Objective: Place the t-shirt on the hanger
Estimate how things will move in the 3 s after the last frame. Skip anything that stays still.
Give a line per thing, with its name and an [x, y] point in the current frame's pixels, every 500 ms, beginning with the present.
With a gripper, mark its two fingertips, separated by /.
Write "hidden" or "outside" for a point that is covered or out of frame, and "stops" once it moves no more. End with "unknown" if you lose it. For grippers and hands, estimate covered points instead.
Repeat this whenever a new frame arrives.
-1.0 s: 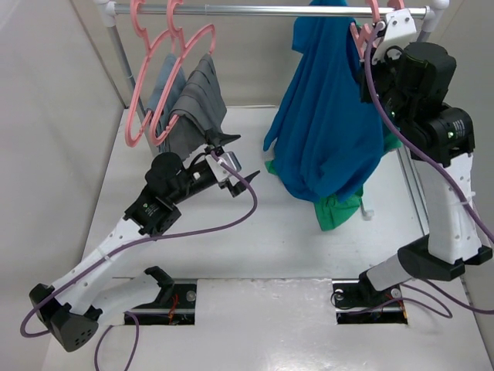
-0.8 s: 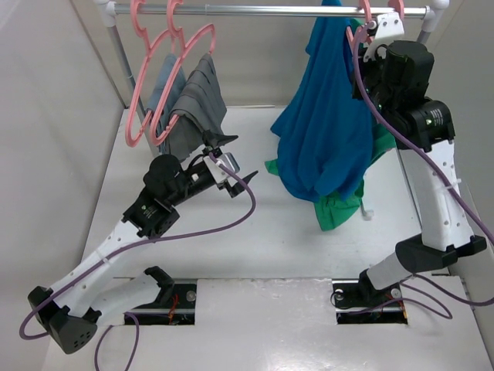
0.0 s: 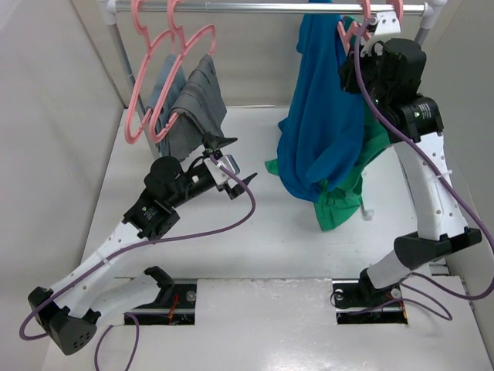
blue t-shirt: [322, 108] [323, 118] stops
pink hanger: [347, 40] [348, 48] [348, 52] stops
robot's left gripper: [237, 139]/[256, 172] [237, 139]/[256, 172] [237, 142]/[256, 174] [232, 151]/[252, 180] [230, 155]/[249, 183] [203, 182]/[227, 200] [186, 187]/[212, 200]
robot's right gripper: [340, 68]/[349, 67] [327, 90]/[358, 81] [298, 116]/[329, 90] [269, 176]/[288, 150] [268, 216]/[284, 191] [283, 243]/[301, 225] [288, 244]/[310, 231]

